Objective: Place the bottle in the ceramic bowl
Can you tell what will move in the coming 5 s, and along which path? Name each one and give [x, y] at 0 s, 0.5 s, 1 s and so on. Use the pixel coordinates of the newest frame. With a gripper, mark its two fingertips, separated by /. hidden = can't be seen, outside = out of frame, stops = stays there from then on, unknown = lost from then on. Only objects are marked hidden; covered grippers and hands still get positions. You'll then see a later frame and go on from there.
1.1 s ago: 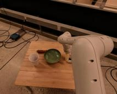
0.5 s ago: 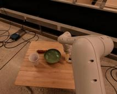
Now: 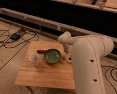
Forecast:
clear plastic bottle: hidden hidden hidden hidden hidden [81, 57] [81, 57] [81, 57] [82, 57] [81, 53] [75, 52]
robot's right gripper: [67, 61]/[72, 53] [67, 61]/[72, 53] [67, 61]/[72, 53] [69, 61]/[74, 53] [77, 62]/[84, 55] [79, 62]/[87, 56] [79, 62]/[87, 56] [81, 61]/[85, 59] [85, 59]/[85, 59] [84, 56]/[85, 56] [77, 55]/[78, 54]

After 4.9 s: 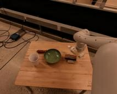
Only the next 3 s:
clear plastic bottle: [76, 52] [67, 53] [61, 54] [58, 54] [57, 55] [57, 55] [56, 56]
robot's right gripper: [79, 55]/[79, 54] [70, 55]/[71, 54] [64, 55]/[65, 55] [61, 58]/[63, 55] [58, 60]/[62, 52] [57, 60]/[61, 51] [59, 59]/[63, 50]

